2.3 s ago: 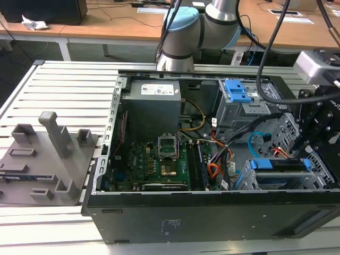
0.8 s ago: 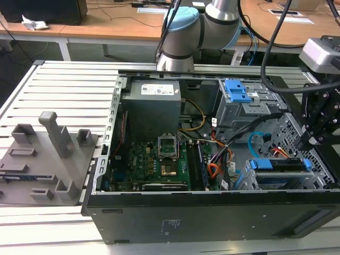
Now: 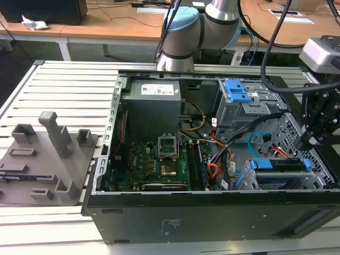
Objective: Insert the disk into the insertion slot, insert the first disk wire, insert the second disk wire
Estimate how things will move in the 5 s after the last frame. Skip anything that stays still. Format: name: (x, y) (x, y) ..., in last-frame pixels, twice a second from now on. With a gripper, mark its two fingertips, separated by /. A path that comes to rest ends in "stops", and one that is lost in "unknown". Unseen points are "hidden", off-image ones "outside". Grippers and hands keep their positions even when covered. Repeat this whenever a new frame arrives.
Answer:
gripper: (303, 145)/(303, 145) (293, 145)/(294, 145) (287, 145)/(287, 145) (286, 145)/(286, 145) (286, 145)/(286, 145) (286, 145)/(286, 145) (284, 142)/(288, 149) (281, 137)/(288, 149) (276, 128)/(282, 138) (272, 123)/(278, 133) (270, 123)/(277, 133)

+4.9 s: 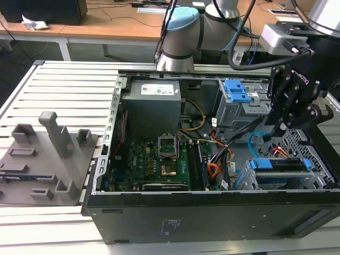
blue SATA cable with black connector: (256, 140) (256, 140) (256, 140) (256, 140) (256, 140) (256, 140) (257, 140) (257, 140) (258, 141) (259, 144) (262, 146)
gripper: (270, 123)/(277, 133) (266, 125)/(273, 135) (264, 129)/(271, 139) (262, 131)/(269, 141) (262, 132)/(268, 141) (264, 135)/(266, 138) (265, 135)/(267, 138) (267, 136)/(269, 139) (269, 140)/(271, 143) (272, 146)/(274, 149) (277, 150)/(279, 153)

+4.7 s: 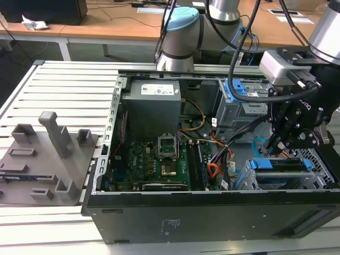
blue SATA cable with black connector: (260, 145) (263, 146) (265, 147) stops
gripper: (273, 148)/(275, 151) (278, 151)/(280, 153) (280, 152)/(282, 155) (282, 153)/(284, 156) (283, 154)/(285, 157) stops

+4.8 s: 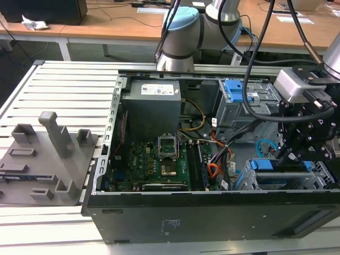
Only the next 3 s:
gripper: (283, 156)/(285, 159) (283, 156)/(285, 159) (283, 158)/(285, 160) (283, 157)/(286, 161) (287, 149)/(291, 155) (297, 138)/(297, 139) (297, 138)/(297, 138)

